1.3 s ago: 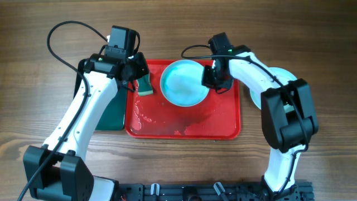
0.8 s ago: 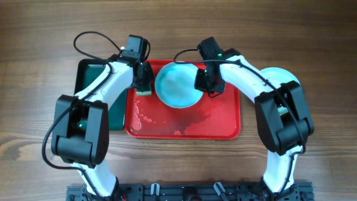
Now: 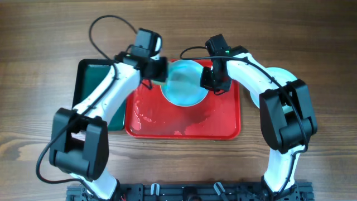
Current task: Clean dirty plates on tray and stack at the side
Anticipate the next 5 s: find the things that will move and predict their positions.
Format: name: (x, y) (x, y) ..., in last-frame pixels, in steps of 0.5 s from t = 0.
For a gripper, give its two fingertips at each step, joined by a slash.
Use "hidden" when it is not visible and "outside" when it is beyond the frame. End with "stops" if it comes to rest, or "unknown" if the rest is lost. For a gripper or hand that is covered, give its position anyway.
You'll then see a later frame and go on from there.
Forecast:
light blue plate: (184, 83) (184, 83) (184, 84) (183, 84) (195, 80) (231, 85) (268, 89) (276, 90) stops
green sponge: (160, 75) (170, 80) (168, 86) (166, 80) (141, 75) (125, 80) (110, 86) (103, 87) (107, 96) stops
robot's left gripper: (160, 69)/(160, 69) (169, 73)/(169, 73) (172, 84)/(172, 84) (166, 77)/(166, 77) (140, 68)/(140, 68) (140, 68)/(140, 68) (116, 76)/(116, 76) (103, 85)/(104, 85) (93, 93)/(119, 91) (77, 71)/(107, 64) (77, 71)/(107, 64)
robot's right gripper: (208, 88)/(208, 88) (207, 88)/(208, 88) (207, 88)/(207, 88) (207, 88)/(207, 88) (222, 82)/(222, 82) (310, 102)/(310, 102) (282, 95)/(293, 104) (227, 87)/(241, 90) (224, 89)/(240, 91) (242, 58)/(275, 57) (275, 55)/(315, 54)

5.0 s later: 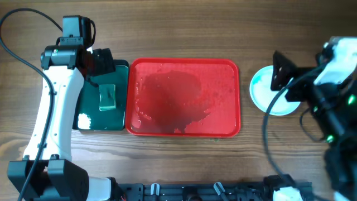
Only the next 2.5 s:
robot's left gripper: (77, 71)/(107, 64) (77, 71)/(107, 64) (77, 71)/(107, 64) (67, 55)/(101, 46) (85, 101)/(114, 97) (90, 107)/(119, 104)
robot's right gripper: (275, 55)/(315, 54) (244, 106)/(273, 100) stops

